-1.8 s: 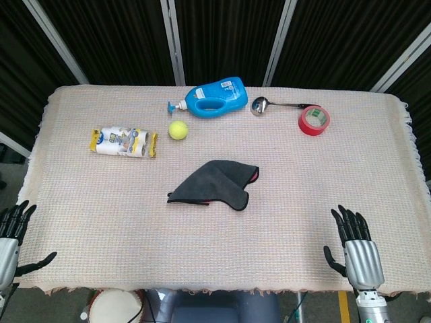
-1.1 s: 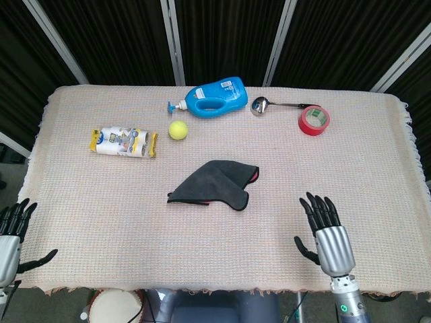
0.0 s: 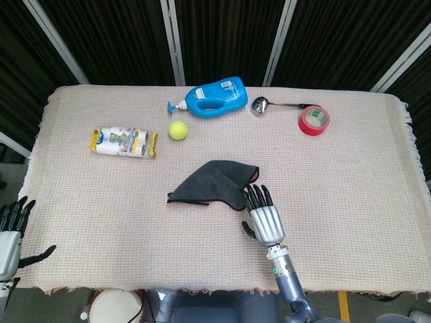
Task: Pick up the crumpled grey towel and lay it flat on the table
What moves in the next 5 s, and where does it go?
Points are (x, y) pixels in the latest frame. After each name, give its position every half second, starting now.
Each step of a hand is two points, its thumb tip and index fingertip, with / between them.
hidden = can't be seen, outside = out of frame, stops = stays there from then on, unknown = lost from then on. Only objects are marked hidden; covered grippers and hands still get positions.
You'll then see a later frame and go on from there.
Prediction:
left robot hand: (55, 246)/(35, 201) (57, 244)/(36, 199) (56, 244)/(35, 199) (57, 245)/(36, 199) (58, 245)/(37, 199) (58, 245)/(38, 200) (60, 246)/(39, 200) (59, 246)/(39, 200) (59, 245)/(38, 200) (62, 245)/(43, 200) (69, 243)/(51, 198)
right robot hand: (243, 222)/(244, 191) (238, 213)/(239, 184) (237, 207)/(237, 178) (239, 208)/(238, 178) (237, 204)/(236, 176) (239, 199)/(239, 172) (243, 202)/(242, 179) (238, 201)/(240, 183) (236, 200)/(237, 185) (233, 194)/(236, 181) (232, 175)/(234, 161)

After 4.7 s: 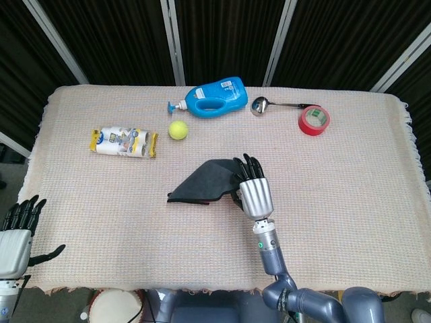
grey towel with red underside: (215, 180) (214, 178) (216, 174) (215, 170) (211, 170) (211, 171) (213, 170) (214, 171) (215, 171) (214, 171) (212, 173)
left robot hand: (65, 245)/(46, 200) (72, 242)/(54, 197) (94, 233)/(79, 187) (123, 216)/(107, 172) (160, 215)/(145, 170) (181, 215)/(166, 173) (193, 215)/(179, 172) (203, 217)/(189, 174) (206, 216)/(192, 174) (196, 207)/(182, 164) (193, 203)/(180, 164)
right robot hand: (232, 190)/(235, 177) (232, 164)/(233, 151) (228, 147)/(228, 134) (222, 138)/(220, 124) (217, 142)/(215, 129) stops

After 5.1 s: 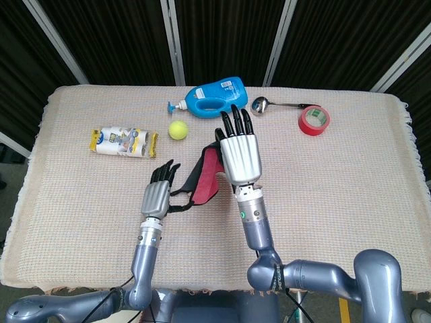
grey towel with red underside: (211, 174) (212, 174) (214, 171) (216, 169) (219, 167) (222, 161) (226, 143) (230, 134) (231, 147) (226, 169) (225, 184)
left robot hand: (193, 202)/(180, 164) (199, 202)/(193, 189) (196, 195)/(192, 190) (188, 184)/(185, 183) (181, 167)/(177, 167) (183, 149)/(178, 149) (192, 128)/(187, 129) (208, 123)/(202, 123) (207, 148)/(201, 148) (192, 182)/(186, 180) (185, 203)/(180, 202)
right robot hand: (219, 144)/(217, 131) (221, 144)/(219, 131) (226, 142)/(225, 130) (235, 139)/(235, 128) (246, 136)/(247, 126) (254, 129)/(256, 120) (259, 112)/(261, 104) (259, 111)/(261, 100) (262, 135)/(264, 127) (265, 163)/(267, 157) (271, 187)/(272, 180)

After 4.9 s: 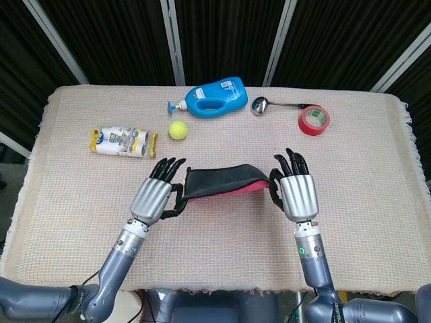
grey towel with red underside: (226, 182) (223, 191) (221, 199) (219, 205) (218, 208) (219, 212) (219, 215) (219, 219) (219, 224) stops
left robot hand: (185, 201)/(180, 199) (184, 215)/(179, 213) (180, 225)/(175, 222) (176, 235)/(171, 232) (176, 240)/(171, 237) (177, 246)/(173, 243) (178, 251)/(174, 247) (180, 259)/(181, 240) (177, 266)/(184, 226) (143, 258)/(145, 211) (101, 253)/(92, 205)
right robot hand: (271, 184)/(272, 177) (271, 199)/(272, 193) (268, 214)/(269, 208) (265, 226)/(266, 220) (264, 234)/(265, 228) (262, 242)/(263, 235) (262, 248)/(262, 239) (265, 254)/(254, 228) (269, 252)/(257, 225) (290, 245)/(284, 214) (320, 241)/(323, 207)

